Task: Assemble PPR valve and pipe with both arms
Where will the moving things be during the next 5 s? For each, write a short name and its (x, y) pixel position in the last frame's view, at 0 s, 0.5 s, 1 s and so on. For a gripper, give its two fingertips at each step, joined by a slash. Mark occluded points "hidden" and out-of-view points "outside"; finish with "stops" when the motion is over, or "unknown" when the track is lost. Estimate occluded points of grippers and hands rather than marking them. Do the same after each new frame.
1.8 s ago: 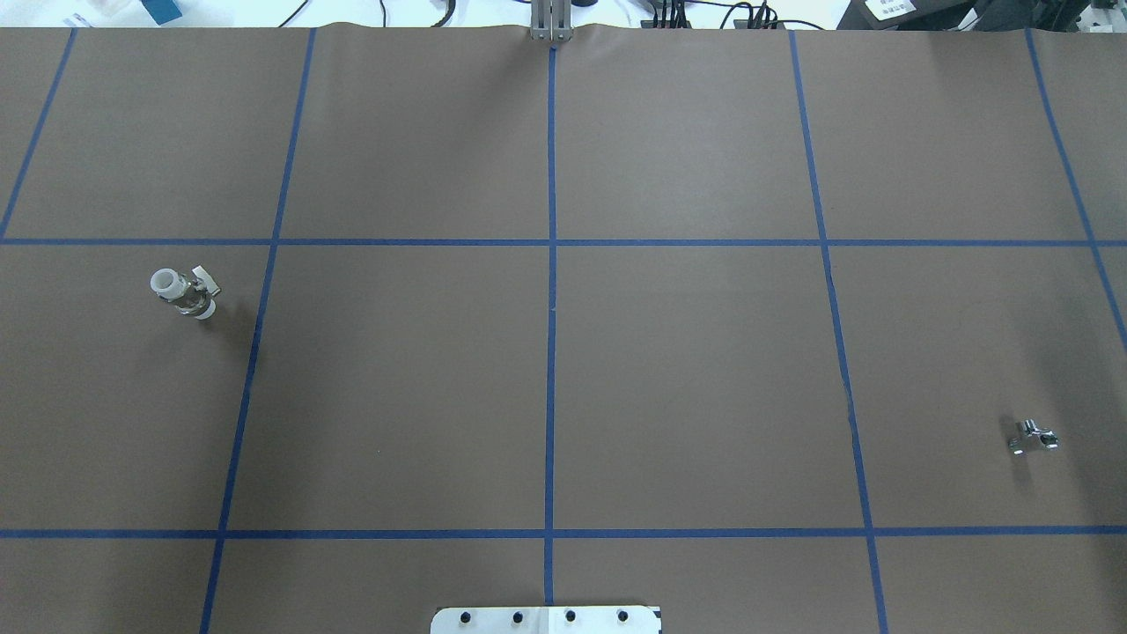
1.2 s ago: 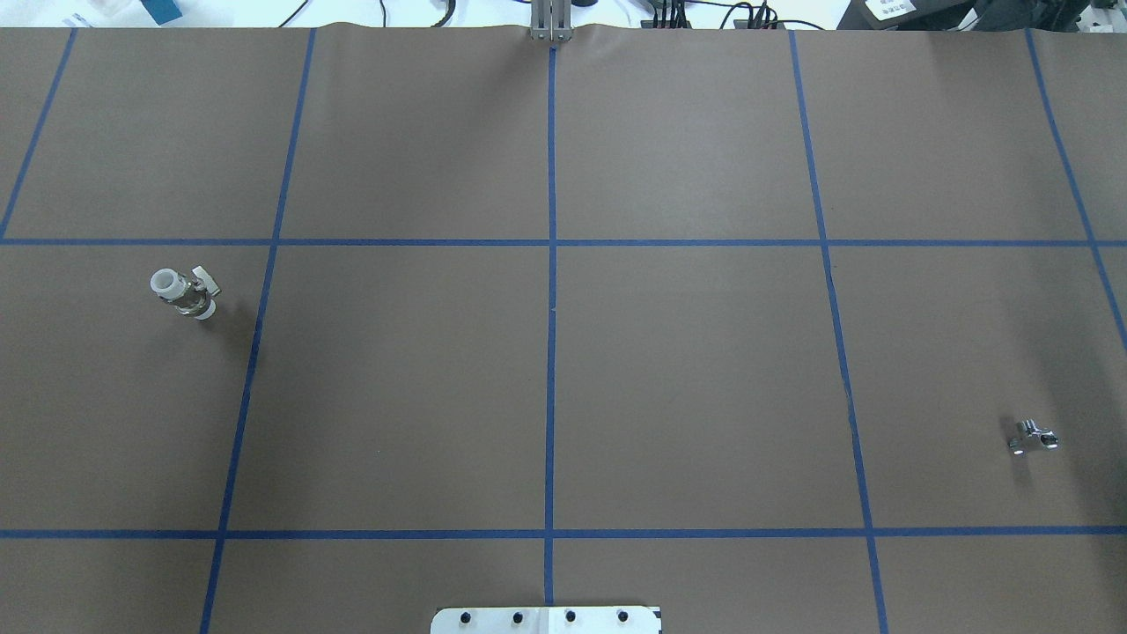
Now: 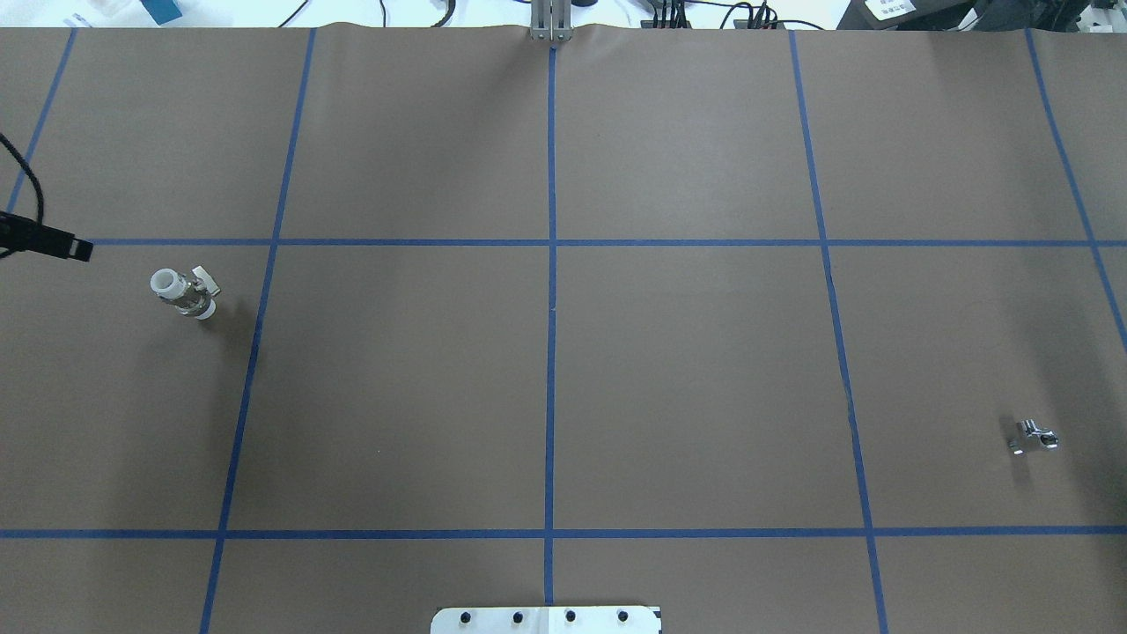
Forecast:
white PPR valve with handle: (185, 294) (185, 294) (185, 294) (185, 294) (218, 283) (273, 271) (430, 282) (511, 299) (540, 313) (555, 324) (555, 324)
robot's left gripper: (29, 235)/(90, 252) (130, 274)/(192, 286) (155, 281)/(216, 292) (164, 287)/(210, 296) (179, 287)/(208, 293) (257, 264)/(291, 267) (426, 279)/(459, 275) (503, 296)/(535, 289) (532, 317)/(564, 310) (536, 327)/(575, 319) (531, 323)/(598, 311)

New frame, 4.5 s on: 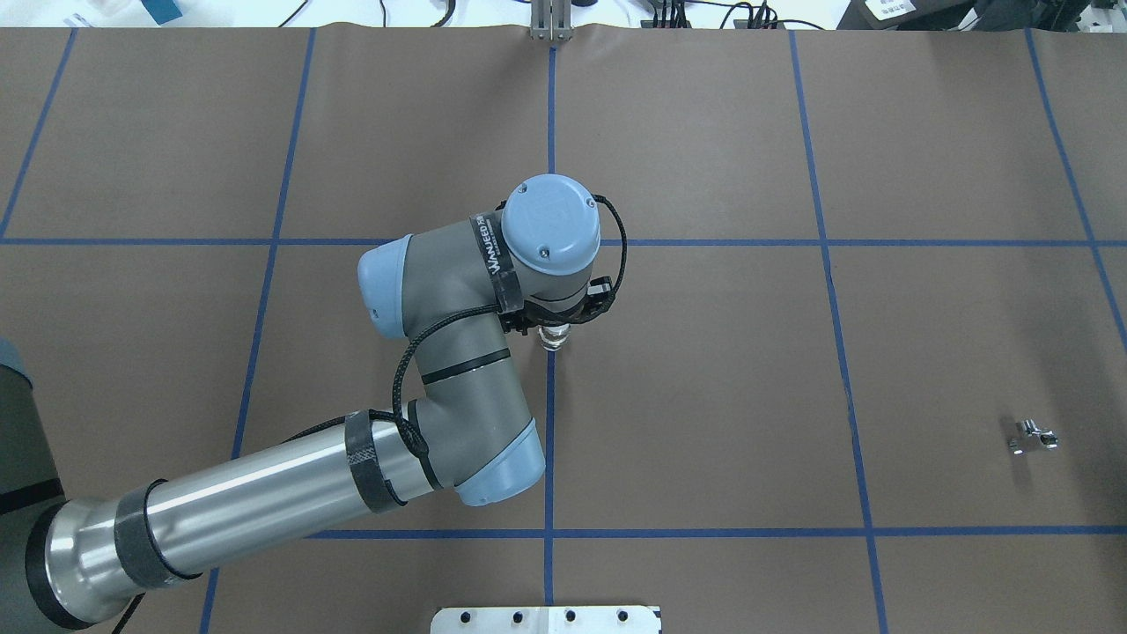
robot's left gripper: (536, 327)/(575, 319) (531, 323)/(598, 311) (443, 288)/(518, 286) (179, 221)/(256, 243) outside outside outside stops
robot's right gripper: outside outside outside outside (1122, 288)/outside (1062, 339)/(1124, 327) (1048, 415)/(1108, 398) (1015, 440)/(1075, 423) (1009, 453)/(1065, 434) (1021, 451)/(1055, 440) (1015, 449)/(1048, 437)

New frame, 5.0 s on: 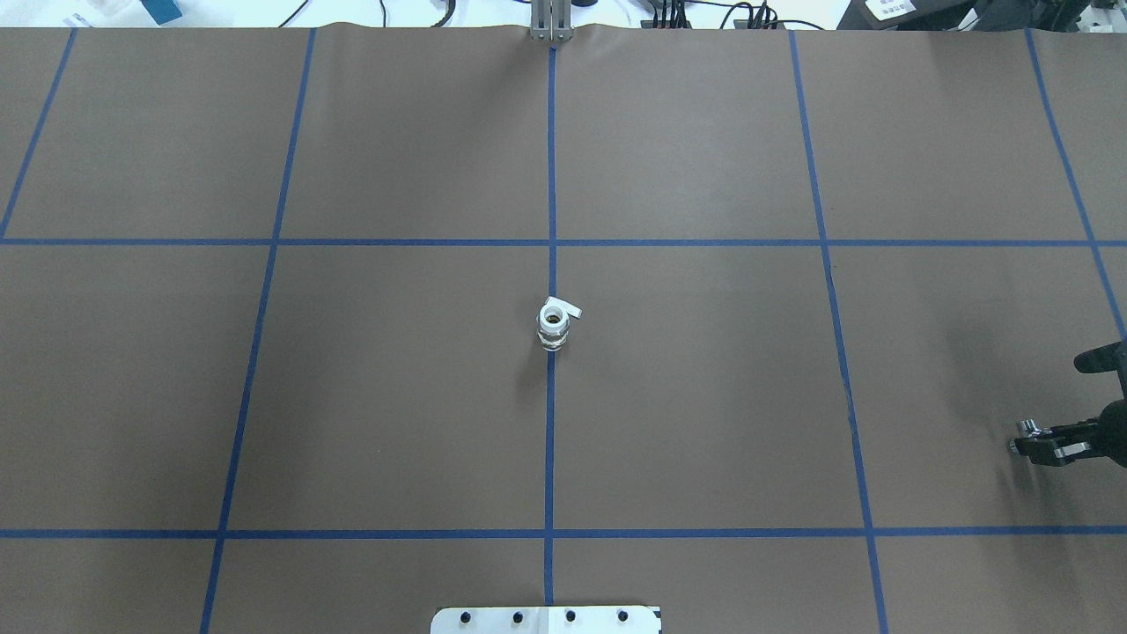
small chrome pipe fitting: (1034, 437) (1026, 430) (991, 395) (923, 328) (799, 264) (647, 252) (568, 271) (557, 296) (553, 306) stops
robot's right gripper: (1014, 448)/(1048, 437) (1019, 445)/(1037, 439) (992, 416)/(1009, 411) (914, 332)/(932, 329) (796, 250)/(818, 249) (625, 242)/(649, 244) (533, 278)/(556, 282) (534, 303)/(556, 306) (536, 304)/(558, 307) (535, 309)/(557, 312) (535, 317)/(557, 320)

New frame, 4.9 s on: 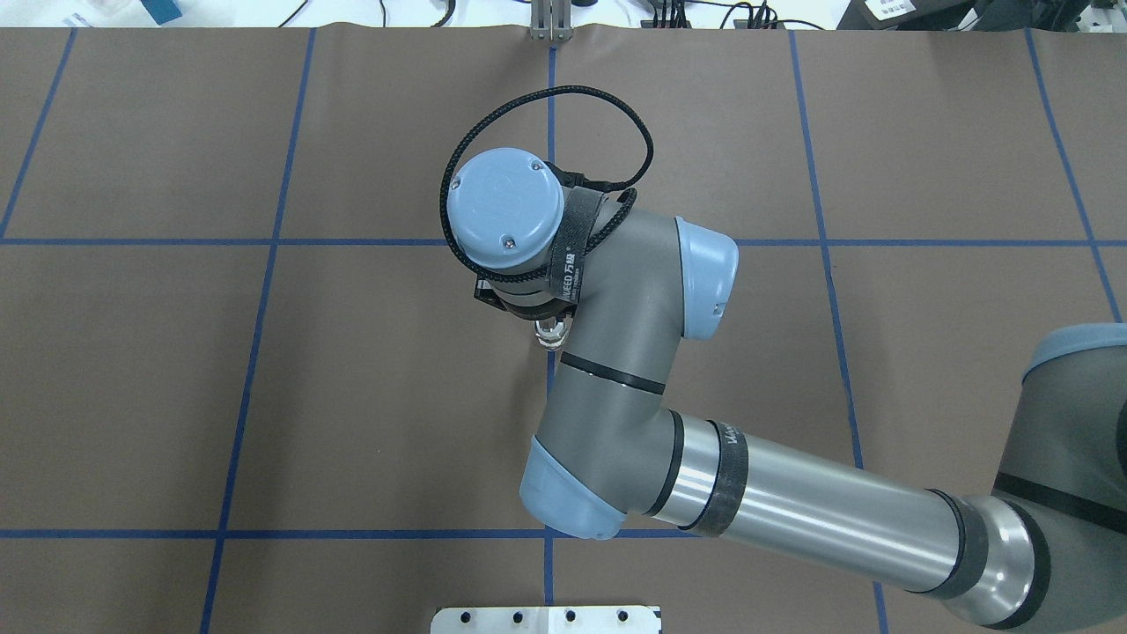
robot's right gripper: (534, 315)/(556, 318) (537, 316)/(559, 319) (540, 317)/(562, 320) (518, 315)/(579, 321) (510, 285)/(585, 291) (595, 169)/(673, 172) (828, 106)/(900, 91) (1048, 181)/(1110, 159) outside outside outside

